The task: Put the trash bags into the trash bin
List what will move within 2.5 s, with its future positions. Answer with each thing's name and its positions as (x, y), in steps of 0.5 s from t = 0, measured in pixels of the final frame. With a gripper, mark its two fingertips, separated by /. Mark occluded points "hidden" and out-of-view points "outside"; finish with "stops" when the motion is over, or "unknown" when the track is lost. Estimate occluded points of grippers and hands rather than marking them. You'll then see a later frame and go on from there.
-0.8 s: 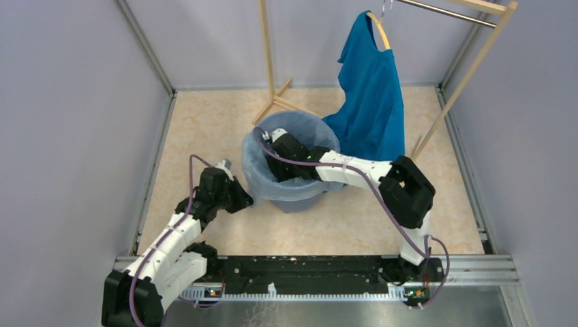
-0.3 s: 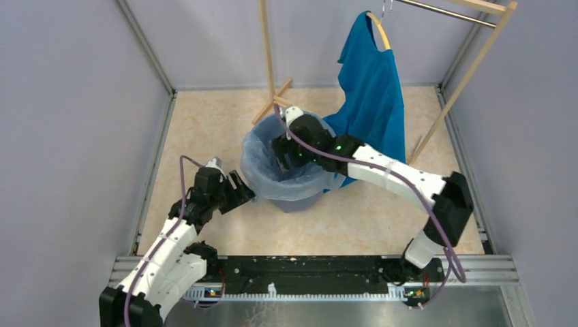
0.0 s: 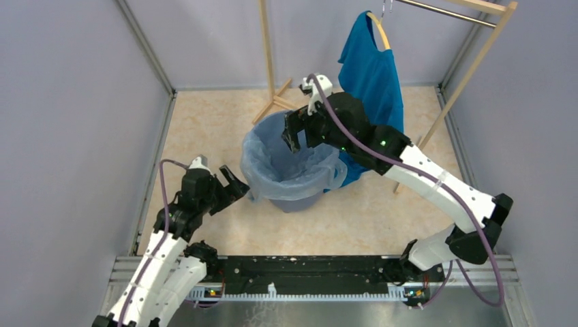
blue trash bin lined with translucent bag: (292, 161) (292, 161) (282, 163) (214, 176) (181, 181) (179, 181)
robot's left gripper: (227, 200)/(247, 187) (191, 173)/(210, 161) (172, 149)/(197, 141) (143, 146)/(169, 146) stops
robot's right gripper: (282, 135)/(307, 121) (316, 130)/(338, 123) (310, 134)/(311, 133) (219, 142)/(220, 141) (188, 150)/(200, 145) (213, 134)/(241, 117)

